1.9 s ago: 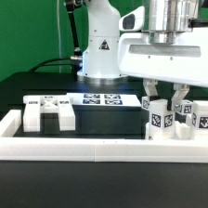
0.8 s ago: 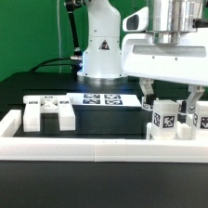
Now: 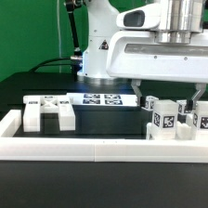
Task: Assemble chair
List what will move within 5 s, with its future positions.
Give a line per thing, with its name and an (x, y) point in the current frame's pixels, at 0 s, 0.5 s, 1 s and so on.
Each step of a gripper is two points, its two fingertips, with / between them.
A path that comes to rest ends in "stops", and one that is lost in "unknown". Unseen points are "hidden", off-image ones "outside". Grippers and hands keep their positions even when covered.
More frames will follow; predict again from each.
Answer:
gripper: (146, 106)/(186, 109) (145, 107)/(183, 108) (155, 107)/(173, 108) (155, 107)/(172, 109) (157, 106)/(171, 110) (161, 106)/(170, 110) (156, 105)/(176, 111) (147, 105)/(186, 111) (143, 107)/(183, 110) (144, 107)/(182, 109) (154, 108)/(172, 109)

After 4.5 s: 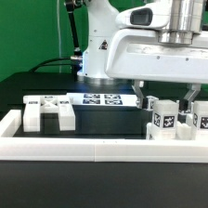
white chair leg: (165, 121) (162, 120) (160, 119) (158, 118) (156, 117) stops
white chair seat: (179, 134) (176, 133) (175, 133) (174, 132) stops
gripper: (144, 107)/(182, 109) (154, 108)/(172, 109) (146, 104)/(164, 107) (139, 102)/(171, 108) (137, 96)/(176, 102) (138, 97)/(177, 103) (134, 95)/(172, 98) (133, 97)/(171, 100) (132, 106)/(167, 110) (136, 115)/(170, 119) (135, 125)/(168, 129)

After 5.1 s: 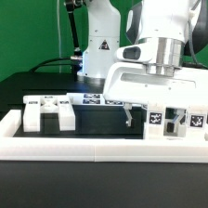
white chair leg: (156, 117) (160, 117) (157, 115) (147, 109) (146, 110) (137, 115) (129, 121) (128, 127) (128, 129) stops
white chair seat: (173, 132) (174, 131) (170, 129) (161, 114) (160, 111) (153, 108) (146, 106) (143, 109) (141, 110) stops
gripper: (135, 127)/(168, 131) (142, 129)/(161, 131) (139, 124)/(157, 126) (133, 100)/(151, 102) (133, 97)/(151, 99) (132, 91)/(150, 92) (120, 92)/(138, 94) (113, 93)/(141, 97) (102, 101)/(137, 105) (96, 97)/(133, 100) (88, 101)/(125, 102)

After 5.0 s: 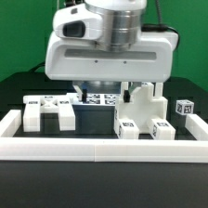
gripper: (88, 101)/(125, 102) (75, 99)/(112, 99) (52, 92)/(90, 93) (43, 89)/(80, 90) (43, 88)/(77, 87) (44, 91)/(76, 91) (41, 93)/(72, 96) (43, 94)/(74, 96) (57, 95)/(89, 92) (52, 99)/(83, 96) (50, 108)/(81, 105)

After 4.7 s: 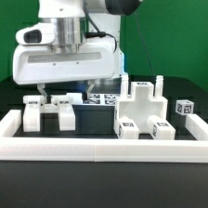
white chair backrest: (49, 111) (49, 111) (49, 111) (49, 111) (50, 111) (51, 111) (52, 109) (62, 95) (73, 80) (86, 72) (114, 61)
gripper: (50, 104)/(81, 102) (52, 110)/(83, 107) (51, 110)/(81, 107) (50, 119)/(80, 116) (52, 120)/(82, 117) (60, 119)/(74, 118) (60, 119)/(73, 118) (74, 100)/(88, 99) (84, 82)/(98, 81) (88, 75)/(102, 74) (127, 64)/(143, 63)

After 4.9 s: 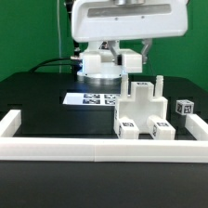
white chair leg: (128, 129) (128, 129) (128, 129) (128, 129) (128, 129) (128, 129) (127, 130) (126, 131) (127, 131) (128, 132) (130, 133)
white chair backrest: (111, 60) (125, 63) (139, 65) (143, 67) (145, 68) (145, 68) (143, 69) stops
gripper: (118, 65)/(133, 64) (132, 67)/(147, 66) (154, 71)/(169, 70) (153, 72)/(168, 72) (157, 73)/(173, 73) (156, 74)/(172, 73) (156, 74)/(171, 73) (155, 75)/(171, 74) (157, 74)/(172, 73) stops

